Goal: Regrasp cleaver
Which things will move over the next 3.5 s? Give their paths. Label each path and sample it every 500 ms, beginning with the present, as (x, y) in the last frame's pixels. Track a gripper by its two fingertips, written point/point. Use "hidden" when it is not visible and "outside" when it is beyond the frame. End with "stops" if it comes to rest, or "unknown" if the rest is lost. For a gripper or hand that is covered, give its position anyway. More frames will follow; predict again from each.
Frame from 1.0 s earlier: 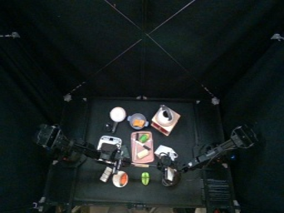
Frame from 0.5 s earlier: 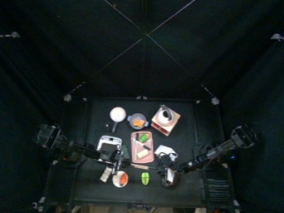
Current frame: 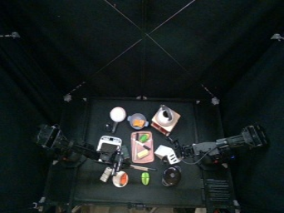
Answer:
right gripper: (162, 158)/(170, 165) (159, 151)/(167, 156) (150, 150)/(151, 159) (150, 157)/(149, 167) (153, 162)/(152, 171) (153, 165)/(152, 174) (152, 169)/(153, 175) (151, 171)/(151, 173)

